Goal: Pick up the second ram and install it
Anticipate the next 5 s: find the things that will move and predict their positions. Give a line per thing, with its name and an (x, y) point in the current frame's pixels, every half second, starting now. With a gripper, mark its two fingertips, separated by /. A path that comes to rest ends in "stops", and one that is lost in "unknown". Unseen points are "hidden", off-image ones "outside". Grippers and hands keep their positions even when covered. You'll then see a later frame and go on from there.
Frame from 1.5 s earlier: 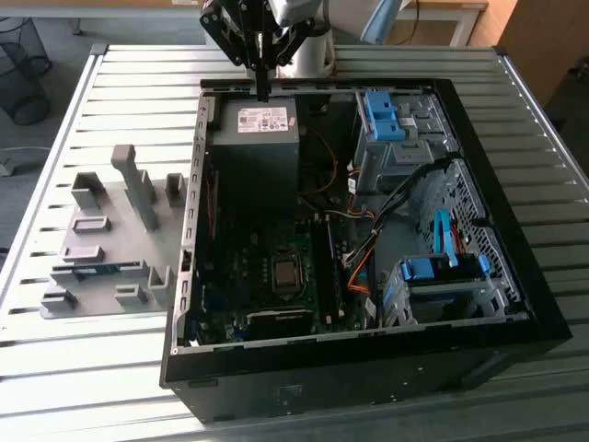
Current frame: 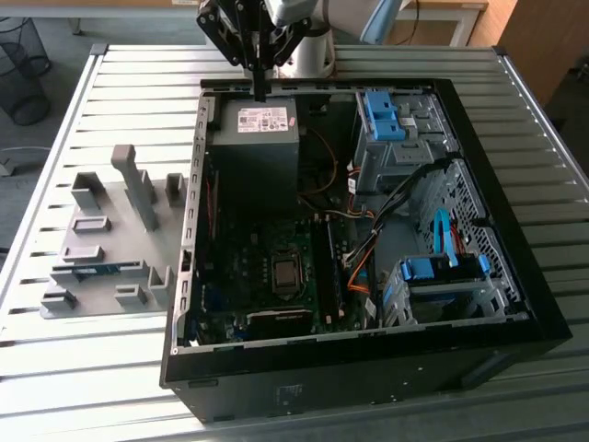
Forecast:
black robot gripper: (257, 100)/(262, 100) (256, 100)/(261, 100) (255, 100)/(260, 100) (254, 100)/(259, 100) (253, 100)/(258, 100) (251, 100)/(257, 100) (249, 101)/(254, 101) (247, 101)/(252, 101) (245, 101)/(250, 101) stops

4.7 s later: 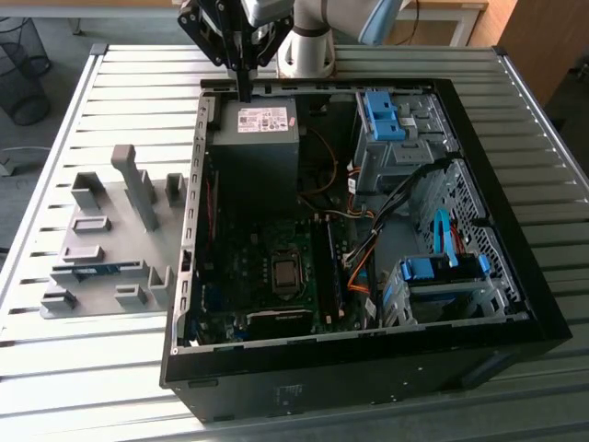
black robot gripper: (242, 101)/(248, 101) (241, 101)/(246, 101) (239, 101)/(245, 101) (238, 101)/(243, 101) (237, 101)/(242, 101) (234, 101)/(239, 101) (232, 101)/(238, 101) (231, 101)/(237, 101) (229, 101)/(234, 101) stops

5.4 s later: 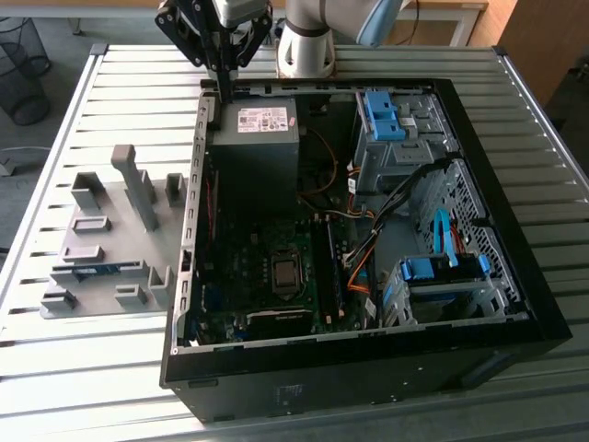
black robot gripper: (224, 102)/(229, 102) (222, 102)/(227, 102) (220, 102)/(226, 102) (218, 102)/(224, 102) (217, 102)/(222, 102) (215, 102)/(220, 102) (214, 102)/(219, 102) (212, 102)/(217, 102) (210, 102)/(215, 102) stops

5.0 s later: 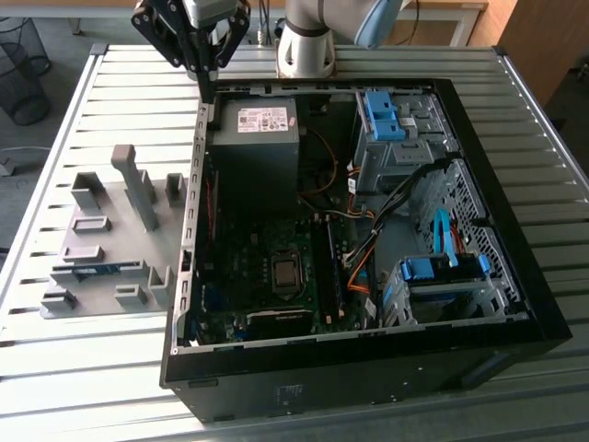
black robot gripper: (205, 102)/(211, 102) (204, 103)/(209, 103) (202, 103)/(207, 103) (199, 103)/(205, 103) (196, 103)/(202, 103) (194, 103)/(199, 103) (191, 103)/(196, 103) (188, 103)/(194, 103) (186, 103)/(191, 103) (183, 103)/(189, 103) (181, 104)/(186, 104)

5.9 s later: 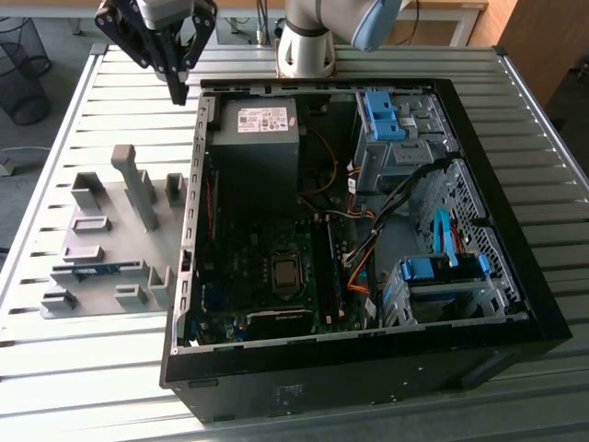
black robot gripper: (177, 104)/(182, 104) (173, 104)/(179, 104) (170, 104)/(176, 104) (168, 104)/(173, 104) (165, 104)/(170, 104) (163, 104)/(168, 104) (161, 105)/(166, 105) (158, 105)/(163, 105) (156, 105)/(161, 105) stops

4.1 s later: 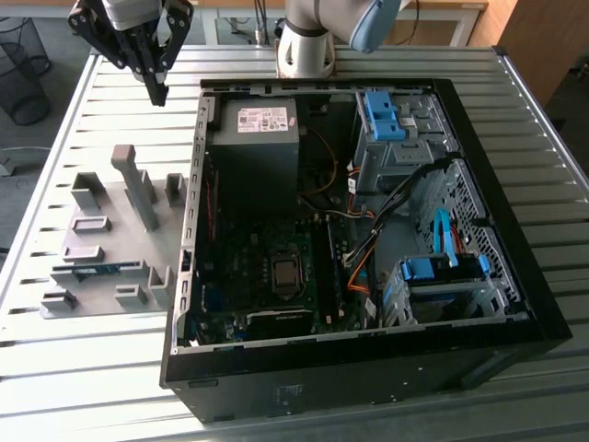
black robot gripper: (156, 105)/(161, 105) (154, 105)/(159, 105) (152, 105)/(158, 105) (150, 105)/(156, 105) (149, 105)/(154, 105) (147, 105)/(152, 105) (145, 105)/(150, 105) (143, 106)/(148, 106) (141, 106)/(146, 106) stops

